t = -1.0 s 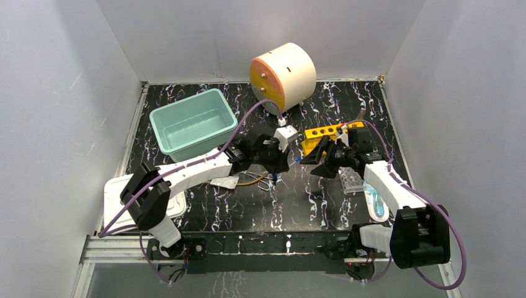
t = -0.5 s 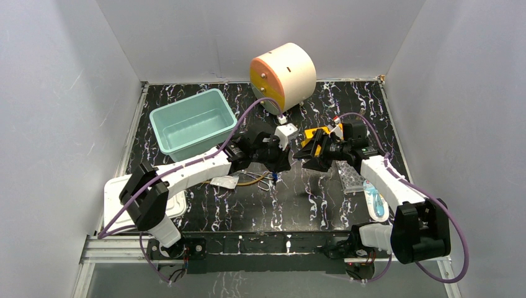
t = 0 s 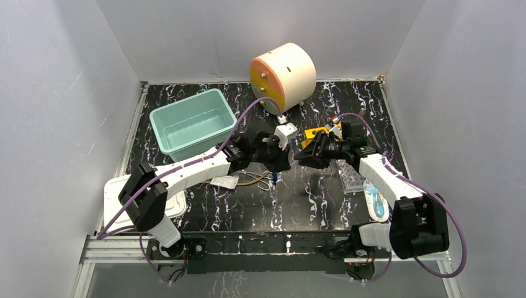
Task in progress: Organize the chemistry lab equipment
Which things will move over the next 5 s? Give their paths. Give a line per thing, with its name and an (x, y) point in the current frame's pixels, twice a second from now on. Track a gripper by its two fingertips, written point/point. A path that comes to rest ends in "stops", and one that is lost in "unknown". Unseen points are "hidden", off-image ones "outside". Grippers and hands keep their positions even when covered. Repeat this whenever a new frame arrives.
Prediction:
clear test tube with blue cap: (292, 159) (292, 158) (303, 159) (328, 160) hidden hidden hidden hidden hidden hidden hidden
robot's left gripper: (289, 166)/(290, 167) (289, 165)/(290, 166) (284, 159)/(292, 167) (270, 155)/(285, 165) stops
robot's right gripper: (295, 157)/(298, 162) (294, 155)/(295, 157) (296, 154)/(297, 156) (325, 148)/(328, 149) (351, 149)/(354, 149) (351, 157)/(354, 158) (350, 154)/(353, 155) (349, 155)/(352, 156) (347, 155)/(351, 157) (346, 156)/(351, 157) (344, 159)/(353, 161)

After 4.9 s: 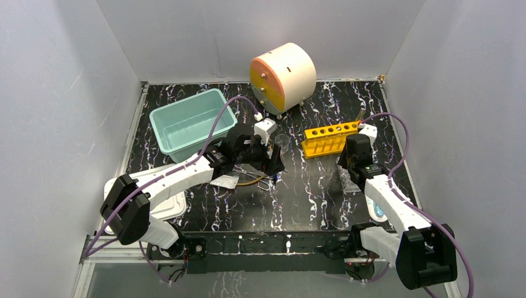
robot's left gripper: (269, 157)/(284, 167) (269, 157)/(284, 167) (269, 158)/(284, 168) (268, 159)/(284, 169) (261, 155)/(280, 164) (239, 149)/(262, 151) (225, 144)/(248, 140) (230, 147)/(252, 144) (253, 138)/(275, 137) (266, 143)/(288, 145) (271, 140)/(291, 143)
robot's right gripper: (344, 157)/(352, 160) (344, 160)/(350, 162) (342, 160)/(348, 162) (342, 159)/(348, 160) (337, 147)/(352, 151) (301, 148)/(314, 149) (278, 152)/(296, 153) (277, 144)/(295, 145) (303, 121)/(320, 127) (308, 120)/(324, 127) (313, 119)/(329, 126)

